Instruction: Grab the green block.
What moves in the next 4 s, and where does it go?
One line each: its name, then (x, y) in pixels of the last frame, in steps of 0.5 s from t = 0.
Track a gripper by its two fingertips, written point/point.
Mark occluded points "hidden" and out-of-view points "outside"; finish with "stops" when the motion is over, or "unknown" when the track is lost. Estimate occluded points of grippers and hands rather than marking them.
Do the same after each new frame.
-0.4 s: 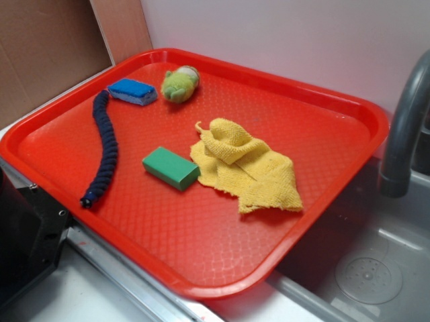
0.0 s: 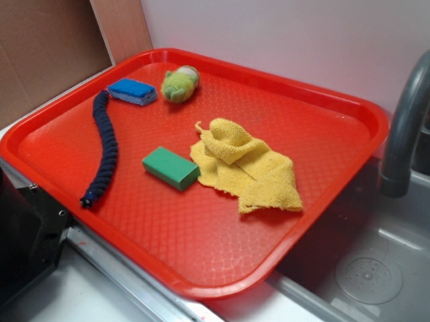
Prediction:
green block: (171, 168) (171, 168) (171, 168) (171, 168) (171, 168) (171, 164) (173, 140) (175, 116) (176, 102)
robot's right gripper: outside outside/(51, 8) (122, 30)/(101, 61) (164, 69)/(125, 105) (185, 116)/(149, 152) (197, 150)/(161, 184) (197, 153)/(165, 183) (188, 143)/(165, 167) (173, 80)/(171, 102)

